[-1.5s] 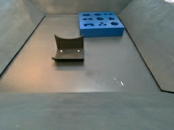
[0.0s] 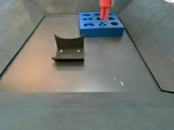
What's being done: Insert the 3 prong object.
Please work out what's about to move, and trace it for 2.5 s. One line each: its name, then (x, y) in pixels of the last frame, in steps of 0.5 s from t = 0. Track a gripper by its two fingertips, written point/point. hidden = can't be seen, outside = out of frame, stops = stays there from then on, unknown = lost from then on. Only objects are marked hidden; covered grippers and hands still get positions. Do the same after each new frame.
red three-prong peg: (105, 7) (105, 11) (104, 13) (103, 13) (106, 18) (101, 22)
robot gripper: (100, 4)/(112, 6) (100, 8)/(112, 10) (99, 10)/(110, 12) (98, 10)/(110, 12) (101, 15)/(112, 18) (97, 20)/(107, 23)

